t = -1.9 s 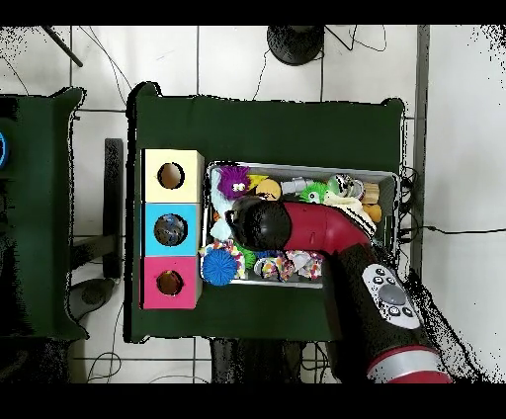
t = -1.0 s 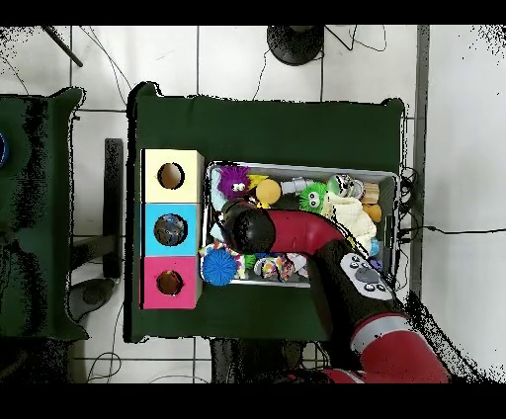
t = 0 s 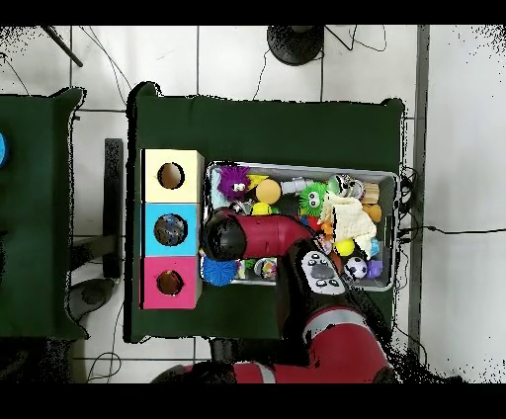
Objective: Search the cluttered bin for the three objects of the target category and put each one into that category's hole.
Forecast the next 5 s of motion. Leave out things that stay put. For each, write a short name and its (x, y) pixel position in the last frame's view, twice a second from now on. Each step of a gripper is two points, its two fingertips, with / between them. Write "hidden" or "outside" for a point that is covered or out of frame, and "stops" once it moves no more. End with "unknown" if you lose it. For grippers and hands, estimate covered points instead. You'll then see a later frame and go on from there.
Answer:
light blue cloth: (222, 210) (222, 210) (228, 214) (246, 219) (286, 223) (300, 229) (306, 232) stops
gripper: (221, 217)/(231, 209) (230, 210)/(230, 210) (238, 213)/(238, 213) (271, 222)/(271, 222) (303, 224)/(303, 224) (321, 230)/(321, 230) (329, 234)/(329, 234) (321, 238)/(335, 230) (312, 232)/(326, 223) (282, 227)/(295, 216) (255, 234)/(266, 222)

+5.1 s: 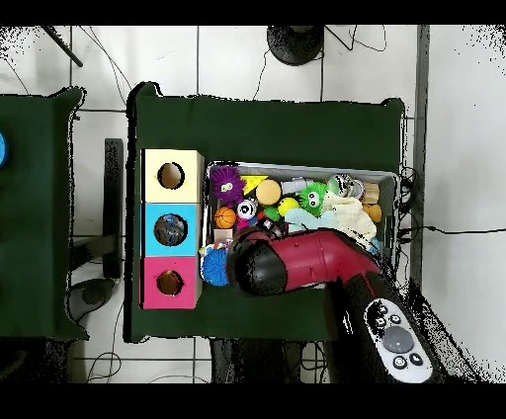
blue spiky ball: (219, 267) (219, 267) (219, 267) (219, 267) (219, 267) (219, 267) (217, 266) (213, 266) (214, 265) (221, 265) (237, 263)
gripper: (251, 235)/(263, 223) (242, 246)/(253, 234) (241, 258)/(252, 246) (238, 268)/(249, 257) (228, 279)/(239, 268) (220, 284)/(231, 273) (213, 283)/(224, 273) (212, 278)/(216, 274) (216, 274)/(216, 274) (224, 272)/(224, 272) (249, 274)/(249, 274)

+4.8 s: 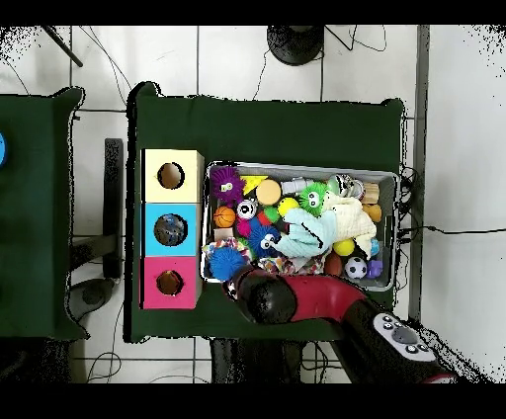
light blue cloth: (307, 233) (307, 233) (308, 233) (308, 232) (308, 232) (308, 232) (308, 232) (308, 232) (308, 232) (308, 230) (316, 226)
blue spiky ball: (228, 264) (252, 261) (261, 250) (262, 245) (252, 238) (254, 217) (253, 211) stops
polka-dot cloth: (227, 255) (237, 258) (239, 252) (237, 247) (235, 243) stops
gripper: (243, 273)/(243, 273) (261, 271)/(261, 271) (270, 254)/(270, 254) (270, 251)/(270, 250) (240, 251)/(250, 239) (233, 251)/(243, 238) (246, 247)/(257, 235) (268, 243)/(279, 232) (296, 236)/(307, 225) (305, 228)/(316, 218) (318, 223)/(329, 213)

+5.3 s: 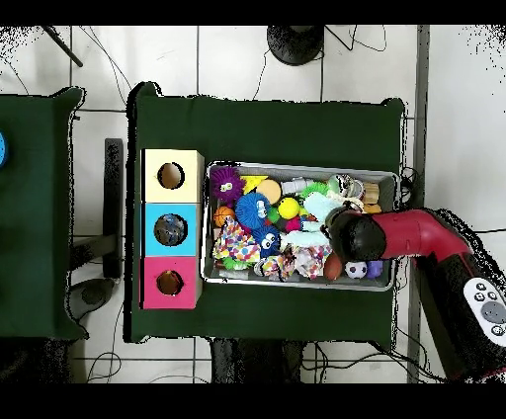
light blue cloth: (320, 223) (329, 220) (333, 219) stops
gripper: (329, 221)/(339, 209) (345, 214)/(354, 201) (351, 209)/(359, 196) (347, 205)/(356, 191) (328, 195)/(337, 180) (338, 205)/(344, 189) (355, 208)/(357, 192) (371, 190)/(372, 173) (373, 180)/(375, 163) (366, 180)/(368, 164) (366, 175)/(368, 160)

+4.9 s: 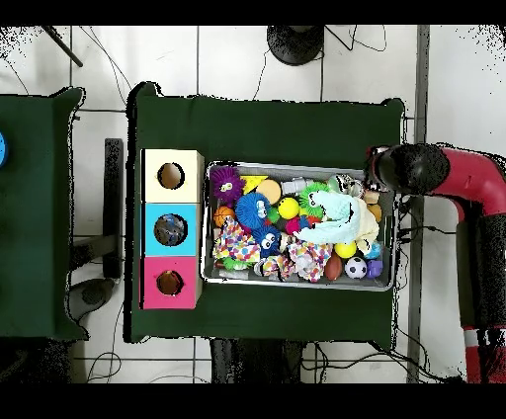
gripper: (365, 177)/(367, 162) (372, 176)/(372, 161) (382, 187)/(382, 172) (388, 196)/(388, 181) (382, 212)/(380, 197) (365, 226)/(363, 212) (360, 229)/(358, 214) (362, 226)/(360, 212) (370, 219)/(368, 205) (373, 218)/(371, 203) (377, 212)/(376, 198)

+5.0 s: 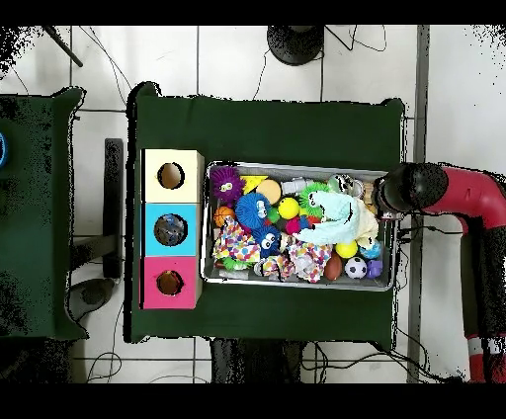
gripper: (378, 212)/(376, 197) (384, 204)/(383, 189) (383, 205)/(382, 190) (375, 209)/(373, 194) (371, 208)/(370, 193) (371, 208)/(370, 193) (368, 211)/(367, 197) (366, 214)/(365, 199) (368, 217)/(367, 202) stops

